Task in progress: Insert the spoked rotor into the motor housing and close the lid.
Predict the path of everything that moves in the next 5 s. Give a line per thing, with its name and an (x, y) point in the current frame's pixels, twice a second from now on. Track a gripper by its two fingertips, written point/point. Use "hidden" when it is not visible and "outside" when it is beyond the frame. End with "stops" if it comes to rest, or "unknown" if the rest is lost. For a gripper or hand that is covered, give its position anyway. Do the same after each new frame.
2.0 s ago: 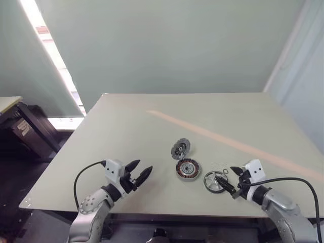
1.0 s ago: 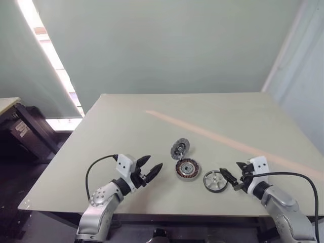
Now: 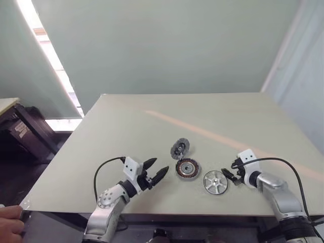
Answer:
small metal ring: (225, 171) (224, 170) (223, 170) (223, 167) (222, 155) (200, 161) (185, 166) stops
silver spoked rotor: (216, 182) (213, 182) (211, 182) stops
left gripper: (157, 158)/(169, 166) (159, 158)/(171, 167) (160, 158)/(172, 167) (159, 159)/(171, 167) (155, 160)/(166, 168) (150, 163)/(161, 171) (148, 165)/(159, 173) (149, 166)/(161, 174) stops
right gripper: (221, 169)/(233, 164) (220, 171)/(230, 166) (219, 172)/(227, 167) (222, 168)/(225, 166) (221, 157)/(224, 155) (199, 161)/(202, 159) (183, 166)/(187, 163) stops

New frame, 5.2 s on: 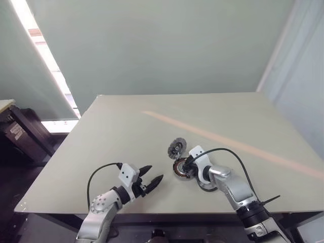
silver spoked rotor: (209, 180) (209, 180) (209, 180) (209, 180) (209, 180) (209, 180) (209, 180) (208, 180) (208, 180) (206, 167) (198, 157)
left gripper: (152, 166)/(164, 175) (152, 165)/(164, 174) (152, 165)/(164, 174) (152, 165)/(164, 174) (152, 165)/(164, 174) (154, 165)/(164, 174) (156, 165)/(166, 174) (157, 165)/(168, 175) stops
right gripper: (182, 168)/(186, 165) (181, 169)/(186, 164) (176, 169)/(186, 160) (181, 165)/(186, 161) (182, 164)/(188, 160) (197, 156)/(210, 156) (209, 159)/(222, 162) (211, 170)/(218, 173) (213, 179)/(215, 182) (213, 164)/(215, 168) (206, 155)/(208, 158)

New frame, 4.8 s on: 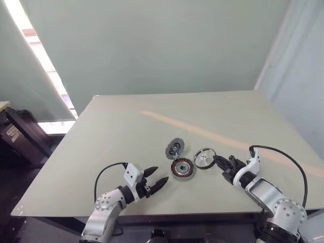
silver spoked rotor: (205, 158) (187, 155) (177, 169) (175, 167) (177, 164) (178, 165) (178, 166) (179, 168) (178, 168) (177, 168) (173, 168)
right gripper: (213, 156)/(215, 159) (196, 152)/(197, 156) (184, 164)/(186, 168) (182, 162)/(183, 166) (185, 160)/(186, 164) (186, 160)/(187, 164) (185, 157)/(189, 165) (186, 156)/(192, 167) (182, 158)/(187, 166) (177, 161)/(181, 166) (179, 162)/(180, 167)

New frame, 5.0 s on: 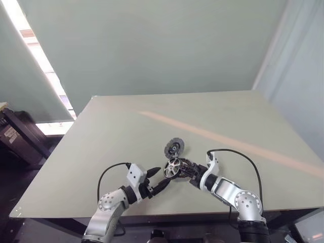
silver spoked rotor: (173, 168) (178, 164) (180, 163) (179, 165) (179, 165) (181, 167) stops
right gripper: (179, 162)/(180, 167) (185, 161)/(186, 164) (187, 161)/(188, 164) (185, 162)/(187, 165) (184, 160)/(187, 166) (187, 157)/(192, 166) (190, 161)/(192, 162) (178, 171)/(181, 163) (180, 168)/(182, 162) (182, 175)/(185, 165) (185, 183)/(190, 171)

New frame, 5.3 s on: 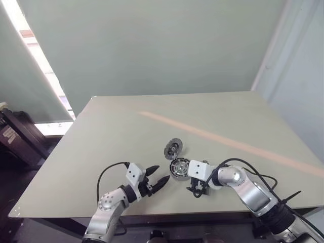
silver spoked rotor: (181, 168) (182, 168) (185, 167) (185, 167) (183, 171) (181, 172) (181, 173) (181, 173) (181, 173) (183, 172) (178, 176)
motor housing with copper coils: (182, 170) (183, 170) (185, 169) (185, 169) (183, 172) (181, 174) (181, 175) (181, 175) (181, 175) (183, 173) (178, 178)
round grey motor lid: (173, 149) (175, 149) (184, 147) (188, 147) (186, 150) (185, 152) (184, 152) (184, 152) (184, 152) (191, 154) (194, 161)
left gripper: (159, 166)/(170, 175) (159, 166)/(170, 176) (160, 167)/(170, 176) (160, 167)/(171, 176) (152, 166)/(163, 174) (148, 166)/(159, 174) (150, 167)/(161, 175) (151, 167)/(162, 175) (152, 168)/(163, 176) (153, 168)/(164, 177) (148, 166)/(160, 175)
right gripper: (187, 188)/(194, 175) (188, 185)/(194, 171) (189, 181)/(196, 167) (186, 180)/(195, 165) (178, 181)/(192, 166) (183, 184)/(192, 172) (189, 187)/(193, 175) (188, 187)/(193, 172) (185, 186)/(191, 168) (184, 185)/(191, 166) (176, 189)/(184, 168)

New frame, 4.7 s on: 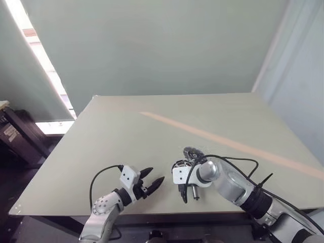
silver spoked rotor: (183, 171) (175, 179) (170, 180) (167, 181) stops
motor housing with copper coils: (183, 173) (175, 180) (171, 181) (168, 182) stops
round grey motor lid: (194, 155) (194, 164) (189, 167) (179, 166) (181, 166) (182, 166) (175, 172) (173, 175) (172, 177) (171, 178) (168, 180)
left gripper: (153, 168)/(165, 177) (146, 166)/(157, 175) (143, 169)/(154, 177) (142, 169)/(154, 177) (141, 172)/(150, 177) (140, 176)/(143, 178) (141, 176)/(142, 177) (143, 177)/(144, 178) (146, 177)/(147, 178) (145, 179)/(146, 180) (144, 182)/(145, 183)
right gripper: (183, 185)/(190, 165) (173, 191)/(181, 169) (168, 192)/(177, 171) (166, 190)/(173, 174) (167, 181)/(173, 173) (186, 171)/(188, 165) (180, 174)/(182, 166) (176, 178)/(178, 164) (174, 181)/(175, 162) (173, 184)/(172, 166) (172, 187)/(170, 170)

